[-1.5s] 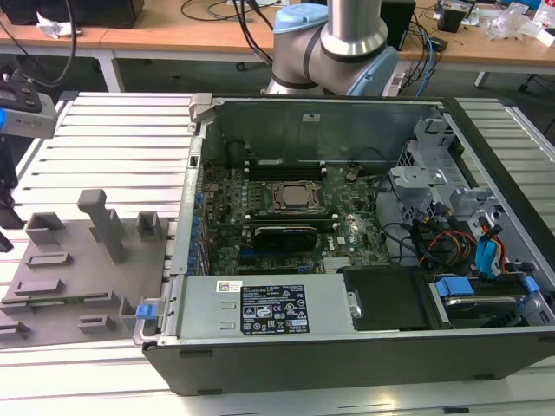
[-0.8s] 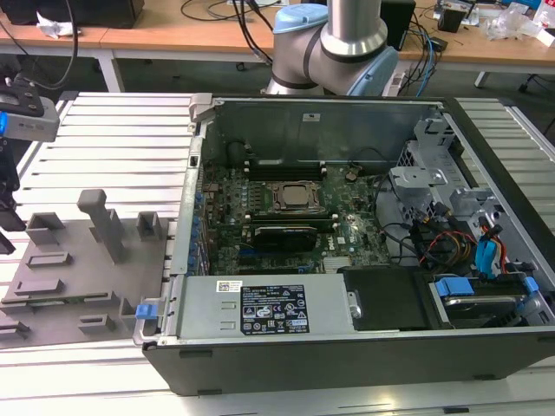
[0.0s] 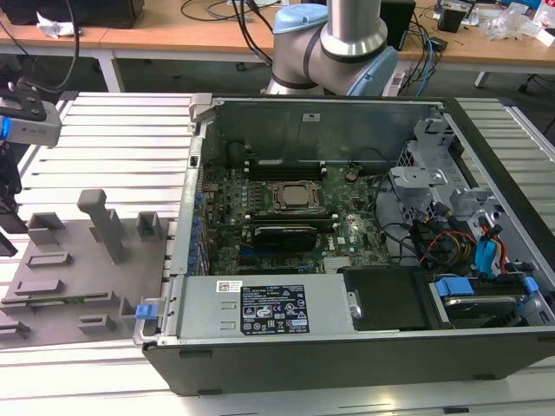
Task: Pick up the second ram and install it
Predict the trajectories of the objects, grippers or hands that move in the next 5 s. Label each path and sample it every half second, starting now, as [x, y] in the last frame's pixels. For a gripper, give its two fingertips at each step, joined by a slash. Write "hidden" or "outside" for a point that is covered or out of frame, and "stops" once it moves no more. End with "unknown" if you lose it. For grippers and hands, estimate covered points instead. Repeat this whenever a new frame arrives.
gripper: outside outside outside outside outside [0, 289]/outside [3, 291]/outside [5, 293]/outside [7, 294]/outside [9, 296]/[0, 318] [12, 298]/[3, 320]

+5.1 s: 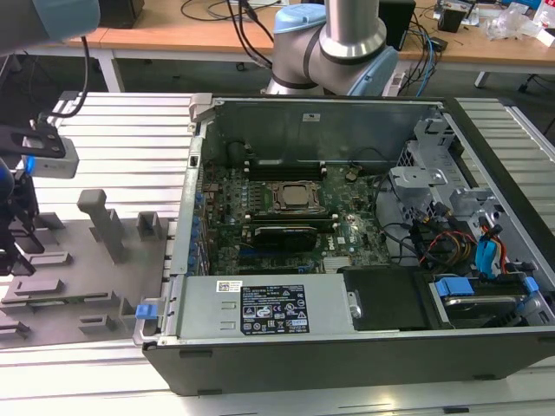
gripper: [12, 298]/[4, 321] [14, 300]/[6, 322] [16, 302]/[8, 324] [19, 304]/[11, 326] [21, 308]/[13, 330] [20, 316]/[12, 339] [20, 317]/[13, 340] [22, 318]/[14, 340] [23, 320]/[16, 342] [26, 321]/[18, 343] [30, 326]/[23, 348]

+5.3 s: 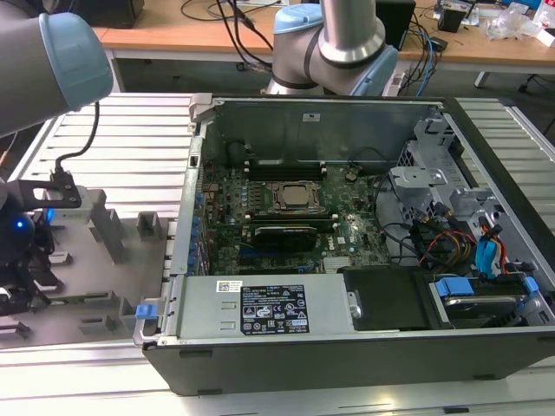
green RAM stick: [58, 301] [58, 301] [58, 301] [58, 301] [58, 299] [58, 296] [58, 296] [57, 295] [56, 294] [54, 292] [52, 290]
gripper: [33, 329]/[26, 351] [41, 333]/[34, 354] [45, 330]/[39, 350] [45, 330]/[39, 350] [43, 336]/[42, 343] [43, 338]/[42, 341] [43, 338]/[42, 341] [42, 338]/[41, 340] [40, 337]/[40, 339] [38, 335]/[37, 338] [36, 333]/[35, 336]

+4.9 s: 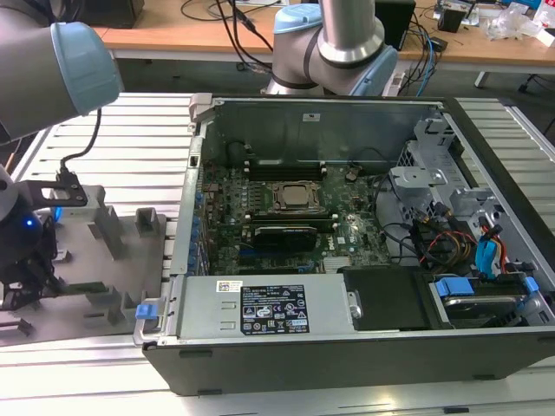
green RAM stick: [52, 290] [50, 288] [48, 285] [46, 282] [43, 279] [41, 275] [38, 271] [36, 268] [34, 264] [31, 260] [28, 257]
gripper: [36, 334]/[35, 337] [33, 331]/[32, 334] [29, 329]/[28, 332] [26, 326]/[25, 330] [23, 324]/[22, 327] [20, 321]/[19, 325] [14, 317]/[13, 321] [9, 314]/[8, 317] [6, 311]/[5, 315] [3, 309]/[1, 312] outside

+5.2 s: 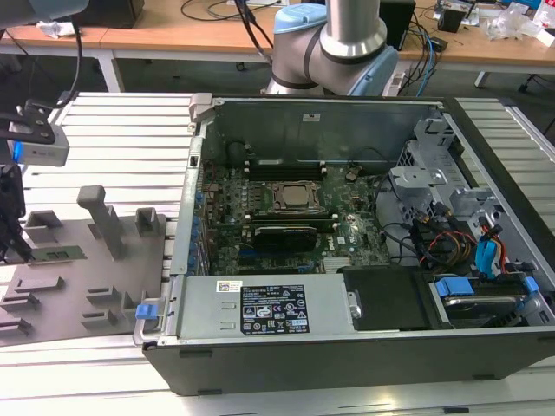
green RAM stick: [27, 256] [24, 251] [21, 246] [18, 240] [15, 233] [12, 226] [9, 220] [7, 212] [5, 203] [3, 195] [2, 188]

